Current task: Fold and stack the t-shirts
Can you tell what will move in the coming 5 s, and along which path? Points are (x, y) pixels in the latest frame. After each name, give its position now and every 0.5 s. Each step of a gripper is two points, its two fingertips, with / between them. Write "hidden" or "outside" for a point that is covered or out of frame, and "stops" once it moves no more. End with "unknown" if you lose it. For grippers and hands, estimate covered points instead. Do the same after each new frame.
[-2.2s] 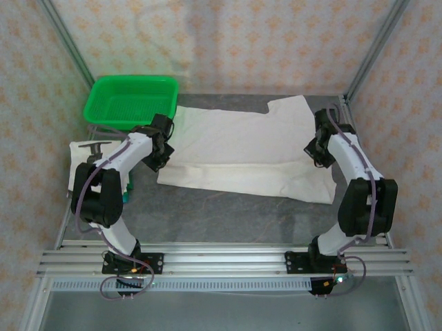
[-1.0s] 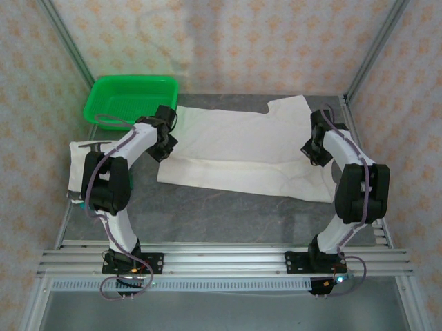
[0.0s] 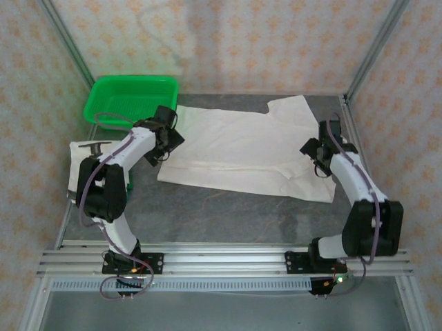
plain white t-shirt: (251, 150) (249, 151) (248, 152) (245, 154) (242, 156) stops
robot's left gripper: (157, 159)/(176, 144) (177, 167)/(193, 156) (171, 183)/(184, 169) (169, 186)/(182, 171) (160, 191)/(175, 175) (154, 185)/(173, 168) (154, 185)/(173, 168) (154, 185)/(173, 168) (154, 186)/(173, 170) (156, 189)/(168, 173) (159, 179)/(169, 162)
robot's right gripper: (308, 151)/(325, 165) (292, 173)/(301, 184) (291, 172)/(301, 183) (313, 169)/(323, 183) (298, 163)/(307, 174) (283, 176)/(287, 181) (283, 174)/(283, 175) (280, 156)/(280, 156) (274, 144)/(281, 152) (284, 153)/(291, 162) (286, 152)/(293, 160)

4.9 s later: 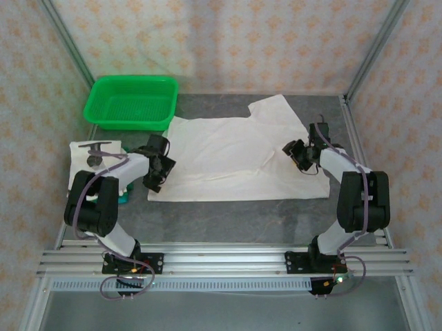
plain white t-shirt: (242, 156) (242, 156) (242, 156) (242, 156) (242, 156) (241, 164) (242, 172) (244, 172) (254, 170) (257, 170) (262, 170)
robot's left gripper: (159, 185)/(169, 168) (159, 168)/(169, 150) (161, 162)/(171, 144) (166, 172)/(178, 154) (171, 157)/(187, 142) (169, 167)/(186, 152) (164, 170)/(182, 156) (153, 144)/(171, 131) (156, 146)/(173, 134) (176, 133)/(192, 123) (175, 134)/(192, 125)
robot's right gripper: (286, 152)/(293, 160) (286, 152)/(294, 160) (277, 154)/(284, 161) (257, 141)/(264, 148) (280, 143)/(289, 152) (277, 160)/(286, 168) (279, 163)/(290, 171) (275, 150)/(285, 157) (290, 150)/(300, 158) (281, 145)/(292, 152) (254, 165)/(265, 170)

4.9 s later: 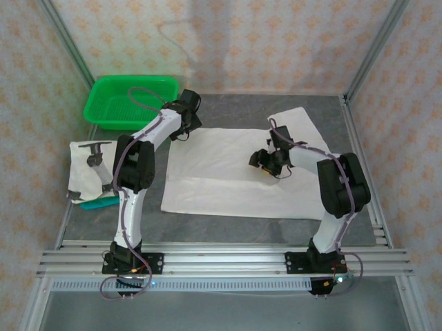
plain white t-shirt: (260, 170) (271, 171) (271, 171) (269, 171) (269, 172) (269, 172) (269, 172) (269, 173) (268, 173) (268, 171) (266, 176)
robot's left gripper: (175, 134)/(192, 125) (177, 132)/(191, 124) (183, 132)/(192, 127) (185, 131)/(187, 130) (182, 137)/(182, 137) (182, 138)/(182, 138) (183, 138)/(183, 138) (182, 140)/(182, 140) (182, 138)/(183, 138) (181, 126)/(181, 126) (177, 135)/(177, 135)
robot's right gripper: (252, 165)/(263, 170) (261, 166)/(272, 171) (261, 159)/(272, 164) (262, 160)/(273, 165) (285, 131)/(296, 137) (298, 110)/(310, 114) (296, 112)/(307, 115) (294, 116)/(303, 117) (298, 117)/(298, 117) (310, 106)/(310, 106) (315, 125)/(316, 125)

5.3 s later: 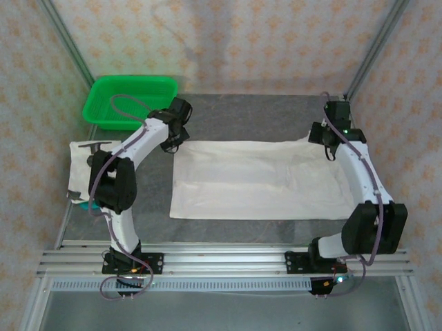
plain white t-shirt: (264, 179) (263, 186) (262, 189) (262, 191) (262, 191) stops
robot's left gripper: (174, 142)/(174, 142) (175, 152)/(175, 152) (172, 160)/(172, 160) (172, 169)/(172, 169) (171, 175)/(171, 175) (173, 180)/(173, 180) (170, 187)/(170, 187) (171, 191)/(171, 191) (169, 184)/(169, 184) (169, 194)/(169, 194) (168, 202)/(171, 200)
robot's right gripper: (321, 133)/(322, 133) (328, 150)/(328, 150) (331, 162)/(331, 162) (335, 170)/(335, 170) (336, 178)/(337, 178) (338, 179)/(338, 179) (340, 180)/(341, 180) (337, 184)/(338, 184) (338, 181)/(338, 181) (337, 180)/(337, 180) (326, 181)/(337, 186)

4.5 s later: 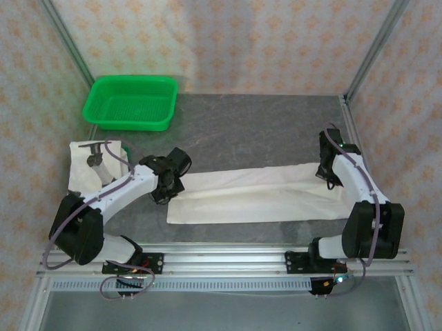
plain white t-shirt: (262, 194) (262, 194) (262, 194) (262, 194) (262, 194) (262, 194) (257, 185) (249, 171) (239, 165) stops
robot's left gripper: (169, 194)/(169, 194) (168, 202)/(172, 200) (163, 193)/(185, 183) (178, 189)/(197, 180) (173, 201)/(192, 193) (180, 187)/(197, 180) (192, 178)/(208, 175) (183, 180)/(198, 176) (181, 187)/(196, 181) stops
robot's right gripper: (337, 180)/(337, 180) (326, 180)/(337, 186) (319, 169)/(334, 178) (287, 174)/(298, 181) (296, 197)/(305, 204) (305, 190)/(315, 201) (309, 188)/(314, 197) (291, 150)/(298, 157) (267, 122)/(281, 127) (259, 129)/(267, 129) (268, 137)/(268, 137)

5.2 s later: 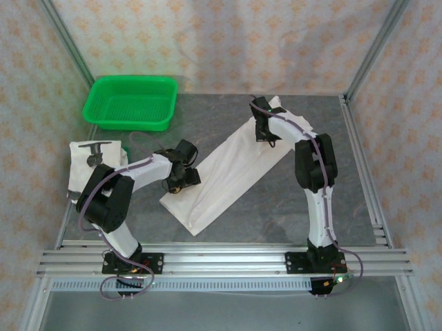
robot's right gripper: (271, 137)/(271, 137) (260, 137)/(268, 137) (267, 141)/(268, 141) (281, 146)/(285, 147) (284, 138)/(298, 143) (269, 130)/(283, 133) (285, 132)/(293, 133) (298, 134)/(310, 139) (278, 126)/(291, 128) (302, 135)/(315, 138) (293, 135)/(302, 141)

